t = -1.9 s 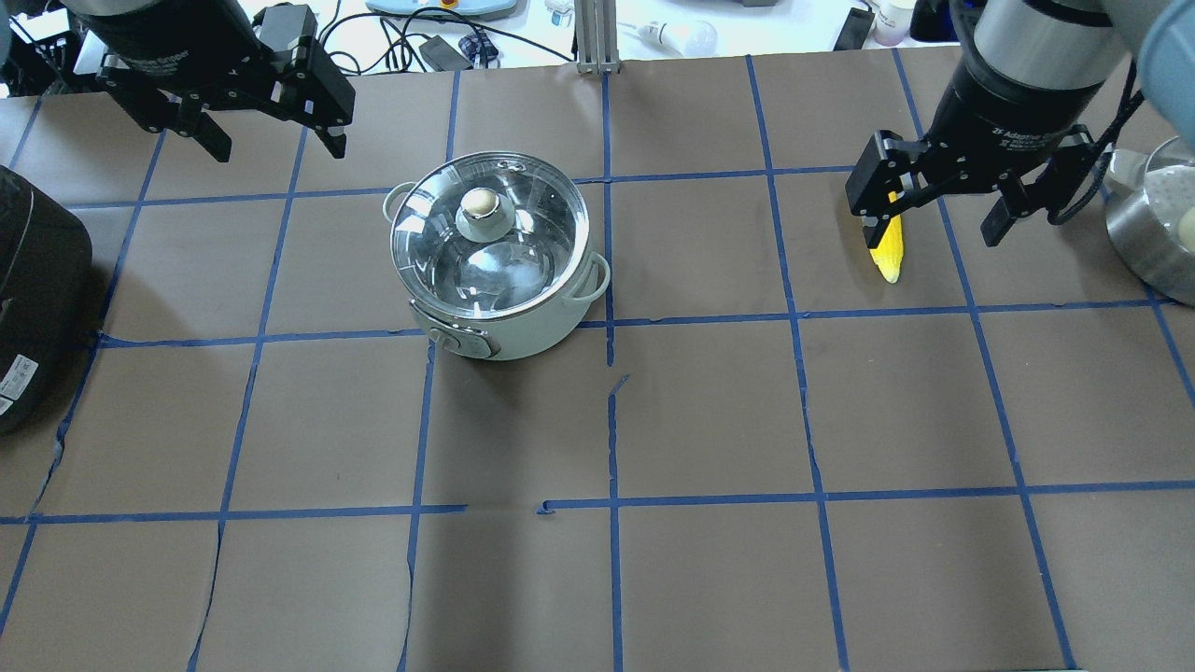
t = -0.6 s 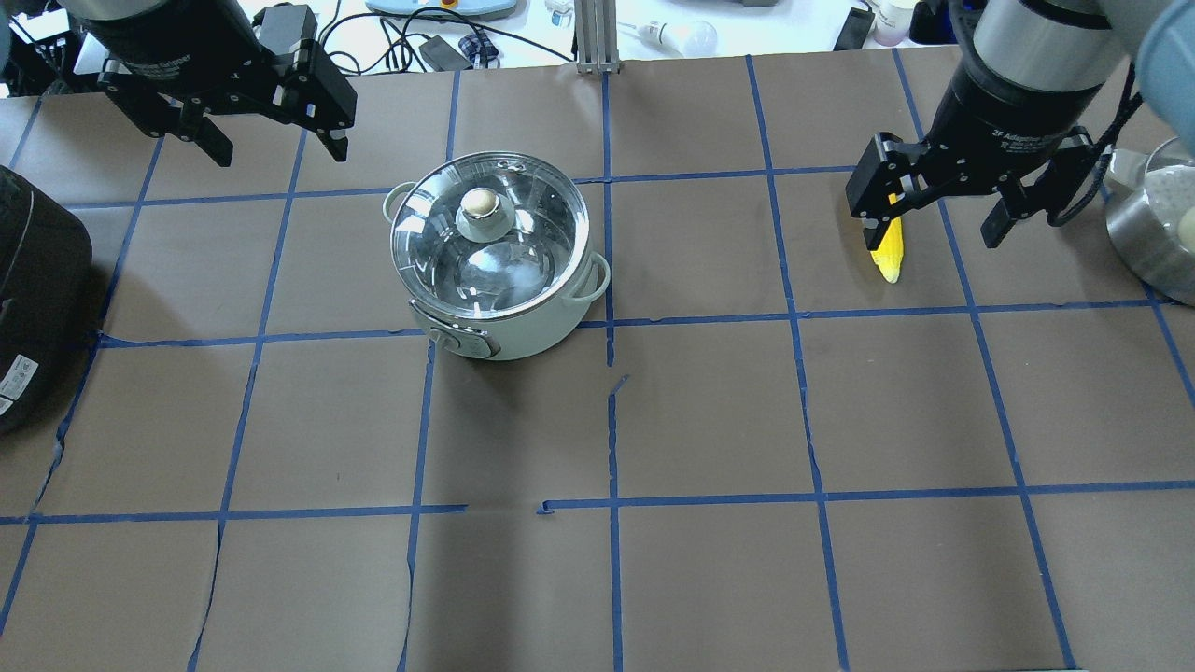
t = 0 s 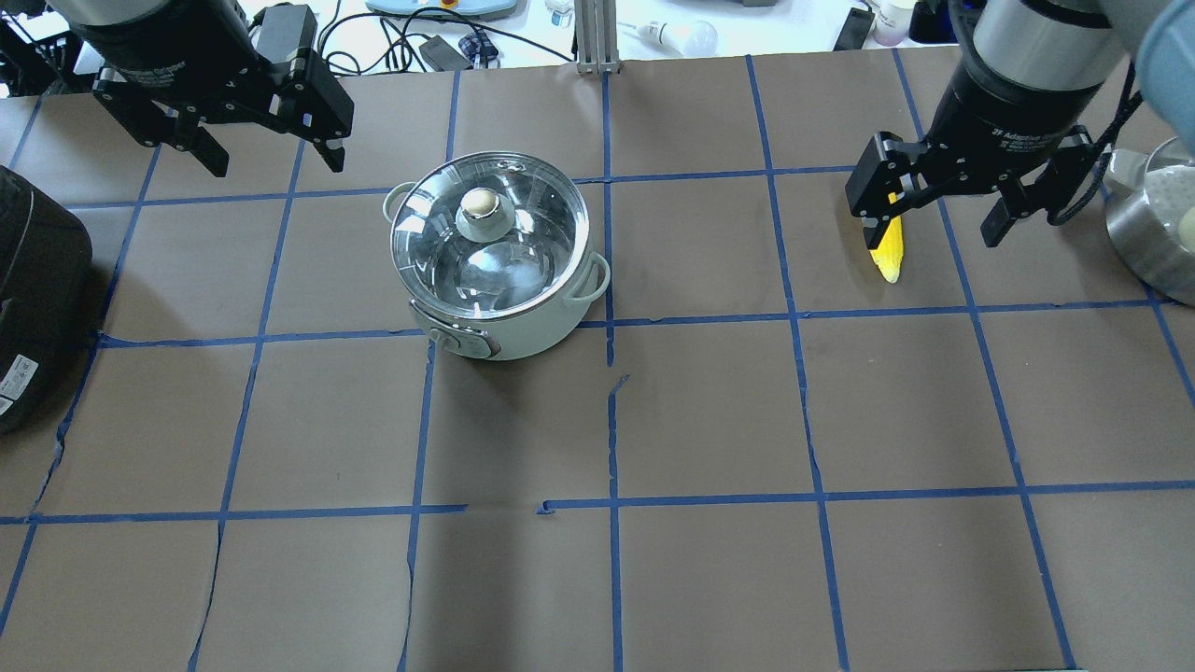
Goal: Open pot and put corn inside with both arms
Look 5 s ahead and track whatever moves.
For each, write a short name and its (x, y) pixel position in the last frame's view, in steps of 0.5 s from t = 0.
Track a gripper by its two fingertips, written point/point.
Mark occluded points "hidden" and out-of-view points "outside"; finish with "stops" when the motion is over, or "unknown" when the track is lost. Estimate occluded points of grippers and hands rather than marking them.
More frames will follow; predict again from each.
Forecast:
glass pot lid: (489, 235) (489, 235) (489, 235) (489, 235) (489, 235) (489, 235) (489, 235) (489, 235) (488, 232) (433, 201) (344, 206)
robot's left gripper: (231, 168)/(337, 162) (232, 182)/(338, 176) (233, 183)/(340, 177) (242, 179)/(347, 173) (319, 152)/(411, 139) (407, 186)/(486, 174) (433, 206)/(507, 193) (448, 212)/(517, 202) (465, 213)/(504, 208) (426, 174)/(467, 168) (292, 163)/(333, 156)
robot's right gripper: (873, 241)/(981, 239) (874, 241)/(981, 239) (873, 242)/(980, 240) (872, 242)/(980, 240) (872, 242)/(980, 240) (874, 236)/(980, 234) (910, 213)/(1008, 214) (900, 192)/(983, 194) (867, 188)/(937, 189) (852, 200)/(916, 201) (849, 221)/(903, 222)

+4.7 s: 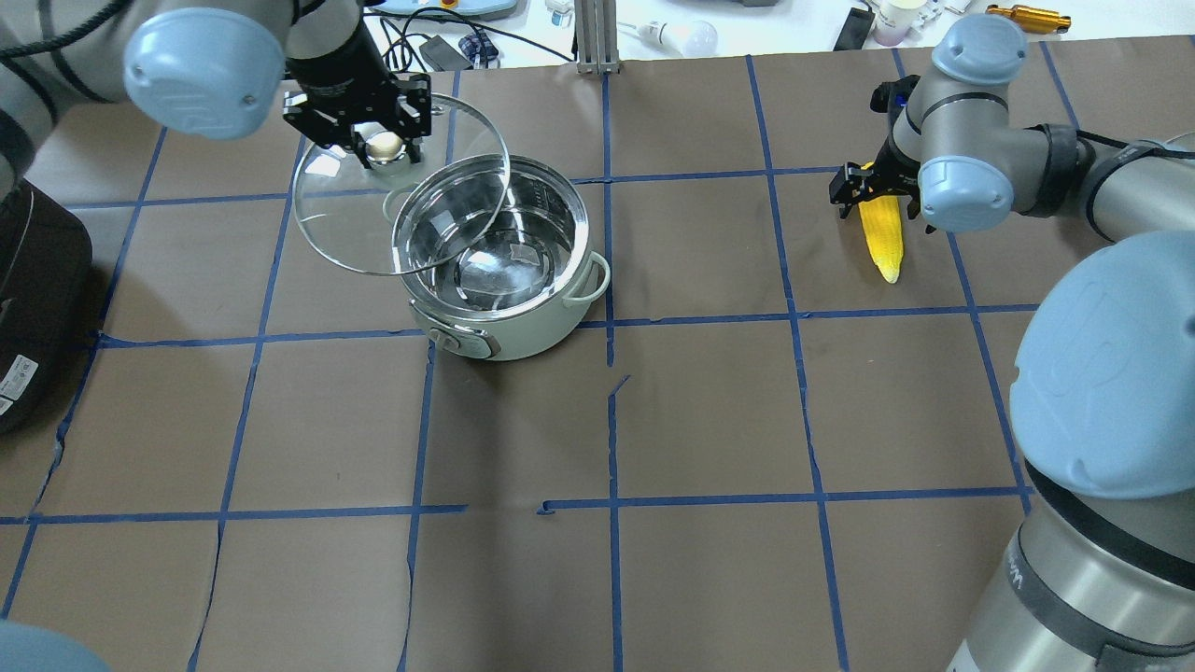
glass pot lid: (401, 185) (305, 220) (241, 252) (243, 278) (244, 304) (250, 312) stops
yellow corn cob: (879, 220) (881, 207) (834, 193) (695, 180) (557, 166) (501, 213) (496, 241) (511, 252) stops
robot's left gripper: (374, 162)/(415, 156) (244, 179)/(284, 172) (205, 245)/(241, 240) (209, 278)/(243, 272) (214, 291)/(249, 285) (204, 291)/(255, 282) (176, 270)/(243, 255) (155, 245)/(231, 227) (142, 232)/(228, 212) (228, 216)/(325, 196) (276, 218)/(380, 200)
robot's right gripper: (848, 210)/(910, 211) (860, 221)/(893, 222) (847, 177)/(877, 176) (684, 107)/(714, 107) (536, 146)/(564, 145) (485, 210)/(511, 208) (497, 243)/(521, 241) (489, 232)/(534, 232) (487, 196)/(560, 197) (619, 138)/(703, 143) (765, 174)/(860, 177)

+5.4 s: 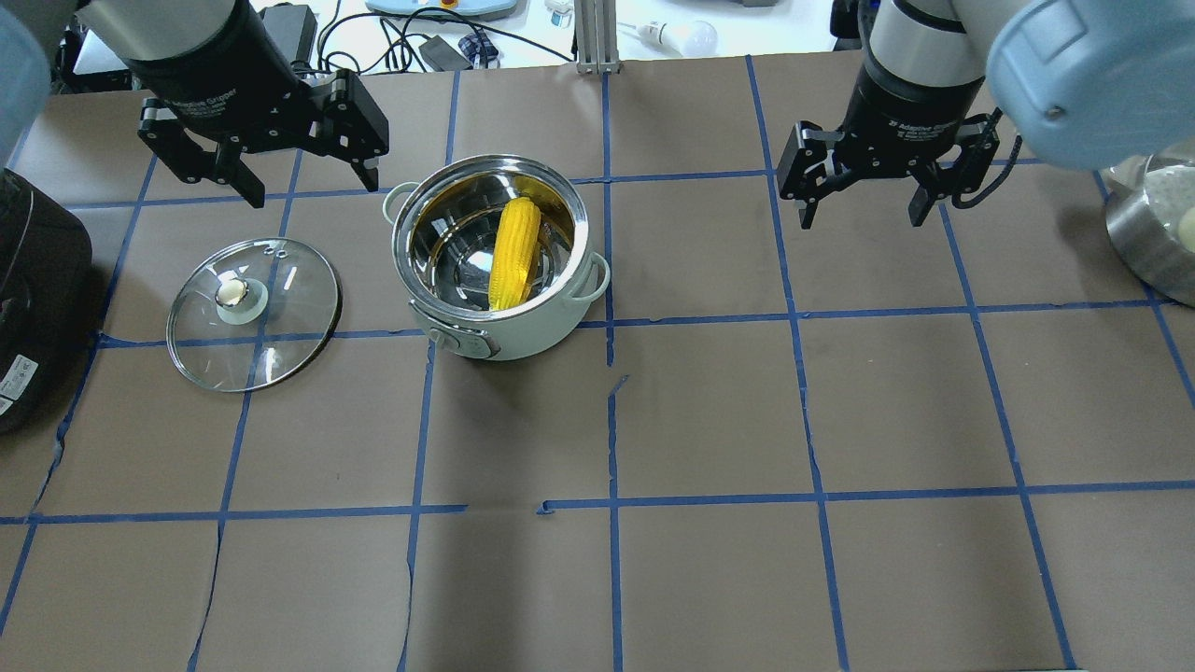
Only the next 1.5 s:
robot's left gripper: (267, 199)/(370, 182) (235, 180)/(333, 172) stops
robot's right gripper: (810, 220)/(911, 218) (849, 232)/(955, 223) (863, 226)/(969, 220) (850, 223)/(958, 226)

